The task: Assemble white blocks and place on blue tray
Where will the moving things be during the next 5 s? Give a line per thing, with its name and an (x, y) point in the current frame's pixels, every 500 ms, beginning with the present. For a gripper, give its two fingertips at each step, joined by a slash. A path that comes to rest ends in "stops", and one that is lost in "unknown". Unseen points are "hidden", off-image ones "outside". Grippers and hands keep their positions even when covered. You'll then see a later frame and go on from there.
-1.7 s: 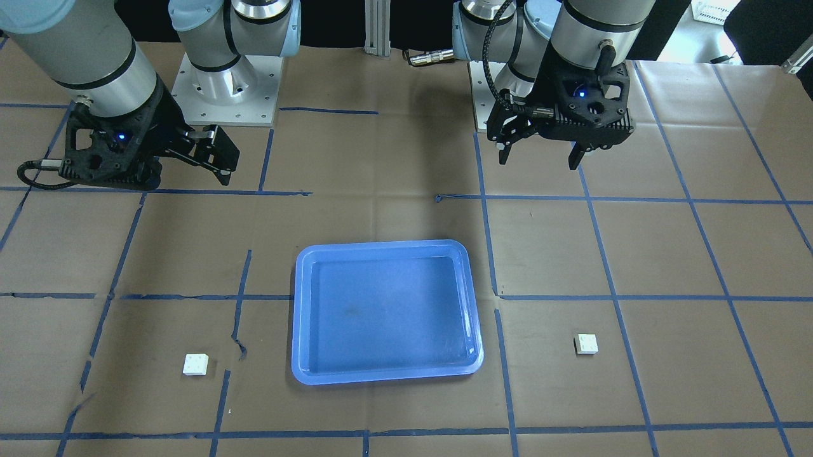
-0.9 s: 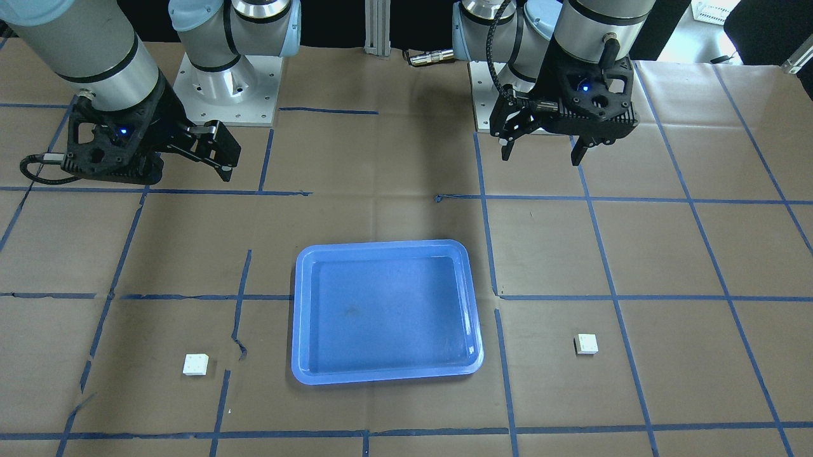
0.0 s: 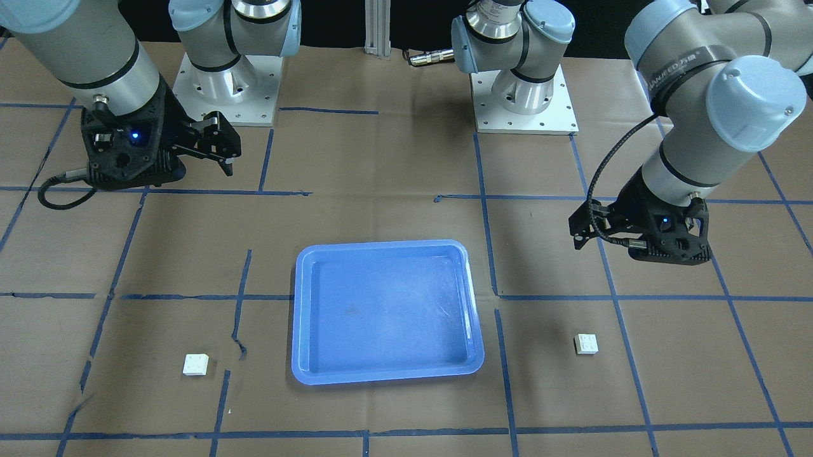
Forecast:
white block: (586, 344) (586, 344) (586, 344) (586, 344) (572, 343) (556, 342) (470, 323) (421, 306) (406, 301) (397, 299) (395, 298)
robot's left gripper: (631, 251)/(577, 246) (620, 314)/(571, 309) (606, 340)/(559, 335) (601, 345)/(558, 340) (589, 345)/(572, 343) (577, 343)/(558, 339) (480, 331)/(467, 318) (416, 310)/(411, 295) (397, 305)/(395, 289) (393, 305)/(391, 289) (396, 313)/(391, 274)
robot's right gripper: (228, 172)/(164, 183) (220, 186)/(163, 221) (202, 221)/(167, 275) (154, 261)/(135, 322) (134, 291)/(117, 354) (158, 310)/(143, 369) (175, 322)/(167, 375) (188, 328)/(182, 378) (191, 331)/(185, 380) (196, 339)/(189, 385) (198, 349)/(192, 385)

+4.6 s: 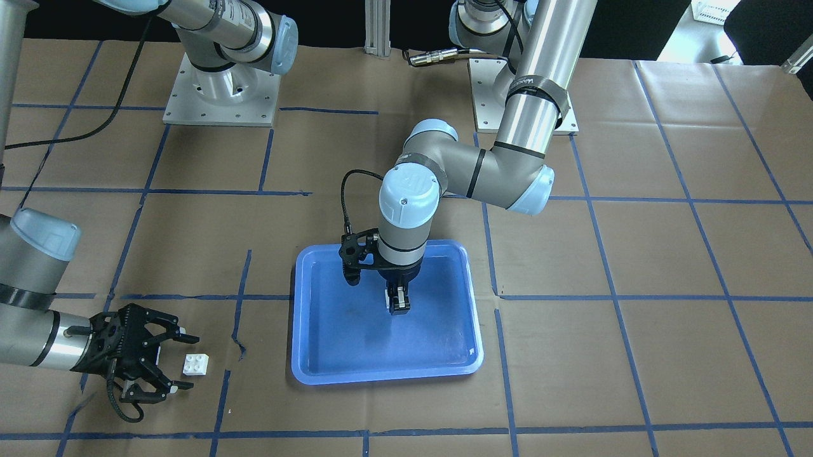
white block: (196, 364) (188, 364) (181, 364) (173, 364) (225, 343) (282, 320) (333, 301) (350, 302) (367, 303) (373, 302) (375, 299)
robot's left gripper: (393, 307)/(391, 288) (399, 308)/(393, 267) (443, 248)/(427, 203) (495, 184)/(460, 144) (558, 165)/(498, 148) (551, 156)/(490, 151) (553, 150)/(492, 146) (555, 139)/(494, 135) stops
robot's right gripper: (197, 341)/(190, 386) (197, 352)/(192, 385) (194, 360)/(190, 382) (175, 357)/(170, 378) (187, 315)/(183, 336) (265, 295)/(264, 315) (342, 290)/(339, 308) (365, 296)/(363, 313) (370, 296)/(369, 312) (373, 294)/(373, 310) (376, 292)/(376, 308)

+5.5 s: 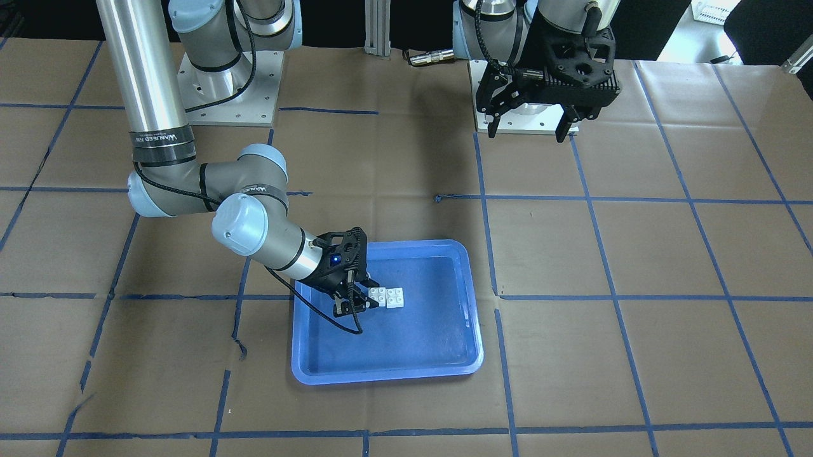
robot's right gripper: (376, 288)/(376, 304) (377, 288)/(376, 304) (382, 285)/(382, 301) (383, 286)/(382, 302) (382, 288)/(382, 304) (383, 289)/(382, 305) (383, 289)/(382, 306) (382, 281)/(380, 313) (369, 292)/(363, 335) (334, 293)/(317, 339) (291, 280)/(254, 325)

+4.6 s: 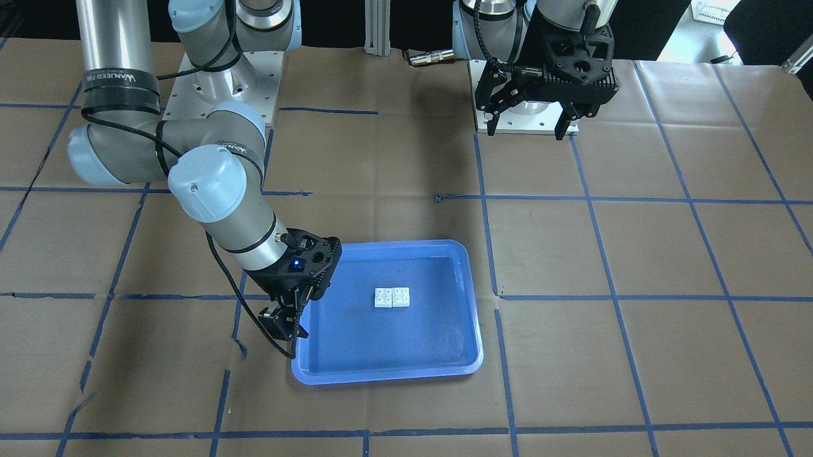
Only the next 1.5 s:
robot's right gripper: (324, 289)/(304, 335) (275, 272)/(229, 313) (230, 229)/(164, 244) (219, 184)/(150, 188)

